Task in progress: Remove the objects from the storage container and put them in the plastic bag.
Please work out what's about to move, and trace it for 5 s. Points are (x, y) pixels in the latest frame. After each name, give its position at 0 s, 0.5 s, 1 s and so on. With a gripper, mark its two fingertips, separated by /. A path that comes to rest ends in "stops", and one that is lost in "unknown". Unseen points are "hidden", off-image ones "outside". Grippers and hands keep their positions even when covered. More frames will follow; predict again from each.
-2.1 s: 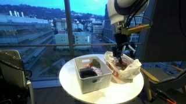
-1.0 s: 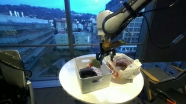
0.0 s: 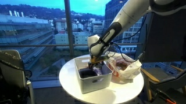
black bowl: (88, 75) (88, 75) (88, 75) (90, 69) (91, 63) (99, 54) (116, 48) (128, 53) (126, 61) (128, 73) (128, 73)
gripper: (101, 69)/(93, 71) (99, 75)/(91, 76) (97, 77)/(94, 78) (98, 75)/(98, 75) (98, 66)/(98, 66) (105, 48)/(104, 49) (127, 37)/(126, 37) (135, 45)/(135, 46) (131, 53)/(131, 53) (131, 52)/(126, 54) (116, 52)/(107, 54)

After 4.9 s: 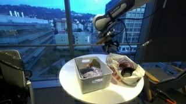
dark gray rectangular block: (86, 70) (86, 70) (86, 70) (86, 70) (86, 70) (86, 70) (84, 70) (89, 62) (106, 57) (112, 62) (118, 64)
purple patterned cloth: (93, 74) (93, 74) (93, 74) (93, 74) (93, 74) (93, 74) (92, 74) (91, 72) (95, 71) (96, 72) (99, 72)
gripper: (118, 51)/(110, 54) (104, 59)/(95, 61) (95, 63)/(87, 63) (94, 66)/(87, 64) (92, 69)/(87, 66) (91, 72)/(87, 68) (87, 71)/(84, 69) (94, 63)/(90, 62) (112, 56)/(108, 57) (117, 61)/(112, 62) (123, 63)/(118, 66)

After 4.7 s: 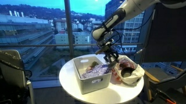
dark gray rectangular block: (113, 64) (123, 64) (128, 61) hidden hidden hidden hidden hidden hidden hidden hidden
purple patterned cloth: (96, 72) (102, 71) (105, 70) (100, 72) (98, 73) (98, 73) (97, 74) (96, 75) (94, 73) (86, 64) (80, 56)
red plush radish with green leaves: (92, 67) (92, 68) (88, 71) stops
gripper: (118, 63)/(113, 64) (128, 62)/(123, 65) (133, 56)/(129, 60) (133, 54)/(126, 60) (118, 59)/(109, 63) (105, 68)/(96, 70) (107, 75)/(99, 76) (101, 78)/(98, 78) (90, 71)/(90, 71) (81, 56)/(80, 56) (78, 39)/(78, 39)

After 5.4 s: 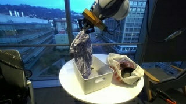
purple patterned cloth: (82, 54) (102, 43) (116, 38) (125, 35) (133, 34) (140, 33) (146, 27) (138, 36) (133, 47) (130, 54) (128, 57)
gripper: (81, 34)/(80, 33) (102, 20)/(101, 19) (118, 13)/(117, 13) (132, 6)/(131, 6) (142, 10)/(141, 10) (144, 9)/(143, 9) outside (139, 10)/(138, 10) (133, 24)/(133, 24) (129, 39)/(129, 39) (135, 48)/(134, 48)

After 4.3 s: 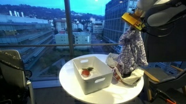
purple patterned cloth: (131, 52) (129, 56) (127, 59) (125, 63) (123, 65) (124, 68) (125, 69) (125, 70) (125, 71) stops
gripper: (130, 30)/(130, 30) (133, 46)/(132, 46) (129, 47)/(129, 47) (118, 44)/(118, 44) (117, 51)/(117, 50) (127, 58)/(126, 58) (126, 63)/(125, 63) (121, 61)/(121, 61) (123, 67)/(122, 67) (122, 68)/(122, 68) (122, 69)/(118, 68)

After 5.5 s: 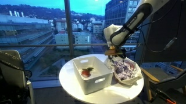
red plush radish with green leaves: (87, 72) (87, 72) (87, 72) (87, 72) (87, 71) (87, 69) (87, 68) (97, 61) (113, 58) (128, 59) (128, 62)
gripper: (123, 62)/(114, 62) (106, 57)/(96, 58) (94, 60)/(85, 60) (93, 68)/(85, 67) (91, 73)/(83, 72) (87, 73)/(84, 73) (87, 68)/(85, 68) (98, 59)/(96, 59) (111, 56)/(109, 56) (129, 58)/(126, 57) (129, 59)/(127, 59)

